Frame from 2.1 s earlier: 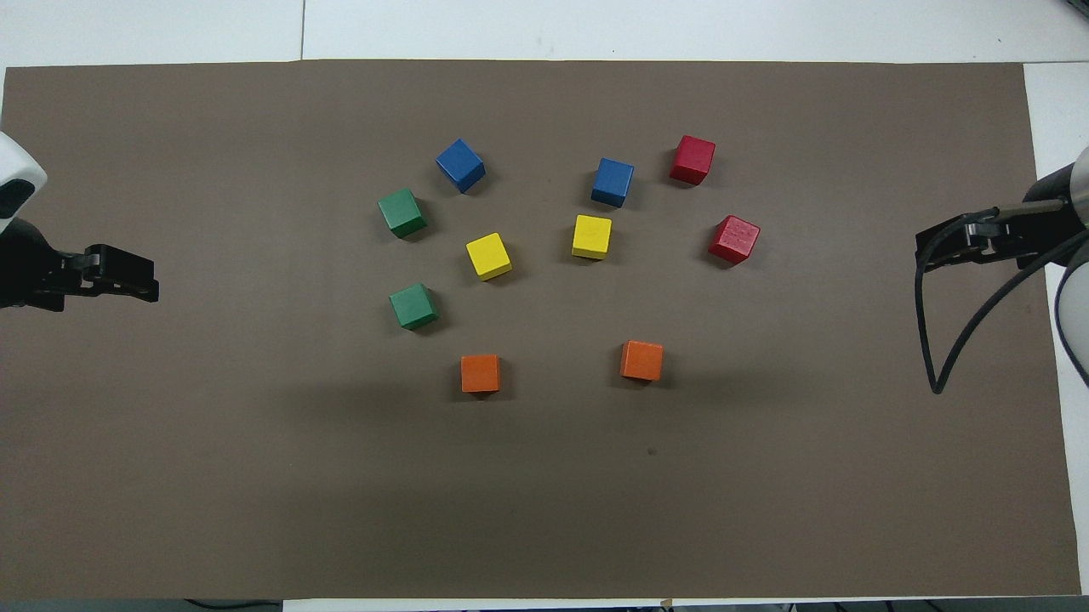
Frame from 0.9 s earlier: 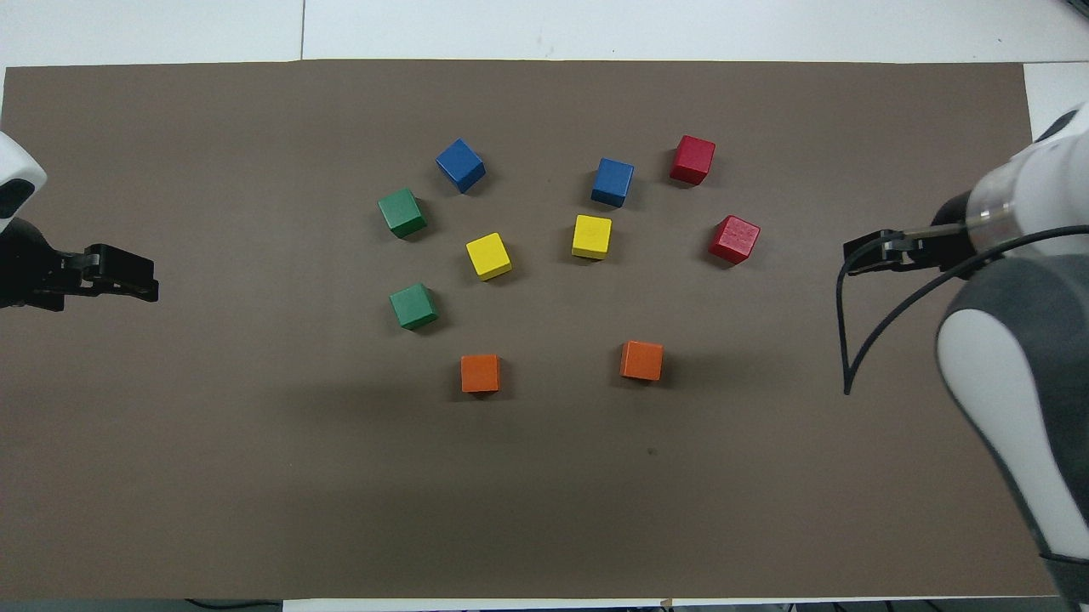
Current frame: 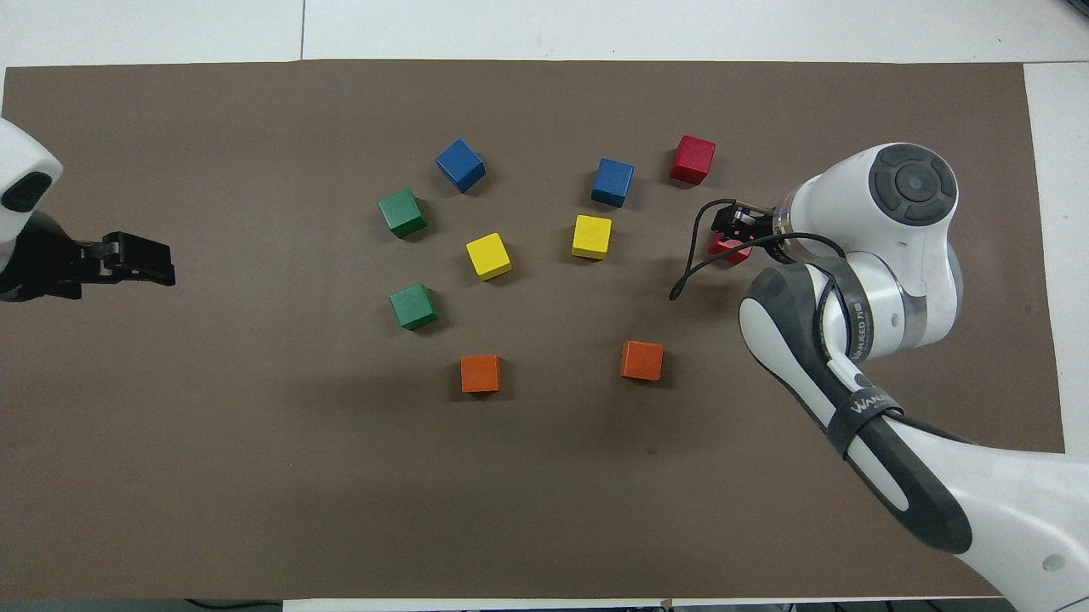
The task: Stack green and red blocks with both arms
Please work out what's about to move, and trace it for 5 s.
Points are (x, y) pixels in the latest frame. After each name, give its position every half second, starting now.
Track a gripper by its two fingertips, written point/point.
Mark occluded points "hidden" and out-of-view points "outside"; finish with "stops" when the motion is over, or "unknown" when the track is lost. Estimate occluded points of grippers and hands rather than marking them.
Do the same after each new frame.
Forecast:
green block: (413, 306) (413, 306) (413, 306) (413, 306) (395, 306) (244, 264) (231, 264) stops
red block: (733, 240) (734, 240) (738, 241) (742, 240) (833, 241) (871, 250) (868, 252) hidden (868, 252) stops
robot's left gripper: (165, 274)/(76, 287) (343, 249)/(273, 270) (424, 276)/(366, 301) (441, 289)/(386, 312) (426, 303)/(394, 317) (264, 264)/(229, 268) (251, 263)/(217, 263) (257, 261)/(201, 260) (351, 184)/(289, 206) (406, 175)/(350, 200) (429, 200)/(378, 225)
robot's right gripper: (783, 258)/(726, 234) (770, 258)/(716, 234) (757, 255)/(719, 237) (756, 248)/(725, 235) (854, 241)/(818, 235) (884, 255)/(850, 254) (895, 253)/(835, 252) (833, 198)/(765, 189) (756, 169)/(695, 152) (730, 159)/(673, 143) (721, 162)/(668, 145)

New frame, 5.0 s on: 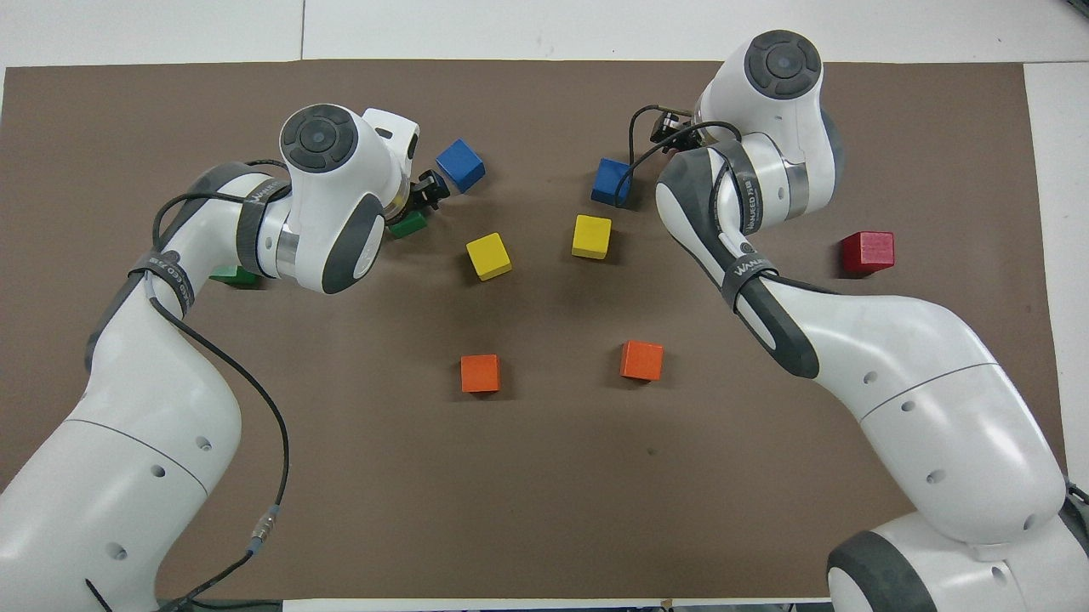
green block: (403, 216) (361, 218) (160, 247) (192, 250) (211, 252) stops
red block: (692, 160) hidden (831, 174) (898, 237) stops
robot's left gripper: (429, 200)/(378, 226) (383, 207)/(351, 222) (188, 245)/(149, 244) (214, 251)/(179, 249) (231, 251)/(197, 249) (231, 252)/(197, 249) (244, 264)/(186, 259) (192, 253)/(123, 248) (111, 284)/(26, 284) (96, 300)/(8, 306) (95, 297)/(4, 308)
robot's right gripper: (719, 162)/(668, 145) (713, 158)/(682, 148) (847, 165)/(809, 162) (911, 235)/(873, 233) (903, 234)/(867, 232) (904, 234)/(868, 231) (924, 233)/(860, 228) (961, 219)/(888, 214) (1019, 266)/(928, 265) (1018, 296)/(926, 296) (1028, 292)/(934, 292)

